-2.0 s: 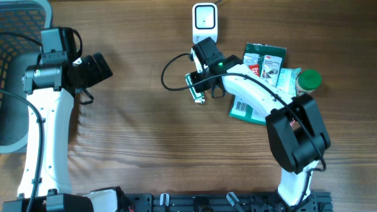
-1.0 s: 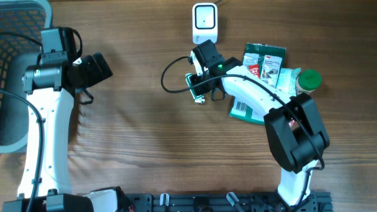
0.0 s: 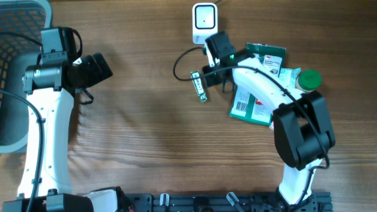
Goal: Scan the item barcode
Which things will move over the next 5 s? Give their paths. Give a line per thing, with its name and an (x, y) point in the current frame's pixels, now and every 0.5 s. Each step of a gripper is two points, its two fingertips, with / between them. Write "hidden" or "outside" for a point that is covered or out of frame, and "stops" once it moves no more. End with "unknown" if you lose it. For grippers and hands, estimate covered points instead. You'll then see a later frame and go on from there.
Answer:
green and white gum pack: (199, 86) (199, 86) (199, 86) (200, 86) (201, 59) (202, 36) (203, 24) (204, 24) (222, 41) (266, 85) (268, 100)
robot's right gripper: (206, 77)/(218, 73) (187, 89)/(203, 80) (197, 96)/(208, 90) (197, 92)/(204, 88) (195, 72)/(197, 71) (209, 24)/(210, 25) (200, 27)/(200, 28) (202, 24)/(203, 25) (209, 22)/(210, 23) (259, 82)/(264, 83) (258, 84)/(283, 86)

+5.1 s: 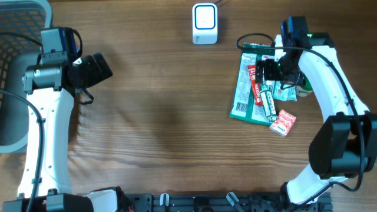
robot's left gripper: (75, 84)/(104, 68) (75, 84)/(104, 68) (75, 84)/(104, 68) (75, 84)/(104, 68) (75, 84)/(104, 68) (75, 84)/(104, 68) (75, 84)/(104, 68) (75, 84)/(104, 68) (75, 84)/(104, 68) (75, 84)/(104, 68) (43, 91)/(79, 72)
robot's right gripper: (257, 79)/(285, 80) (257, 44)/(285, 46) (257, 43)/(285, 44) (257, 43)/(285, 44) (259, 39)/(289, 40) (328, 62)/outside (299, 118)/(341, 113) (279, 102)/(312, 100) (273, 106)/(303, 107) stops

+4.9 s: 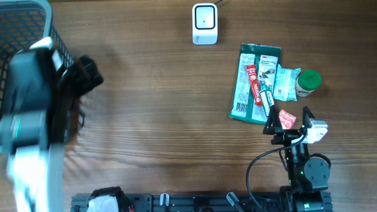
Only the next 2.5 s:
robot's left gripper: (56, 83)/(89, 65) (45, 155)/(84, 142) (55, 116)/(94, 116) (77, 105)/(109, 102) (89, 116)/(117, 109) (88, 116)/(117, 109)

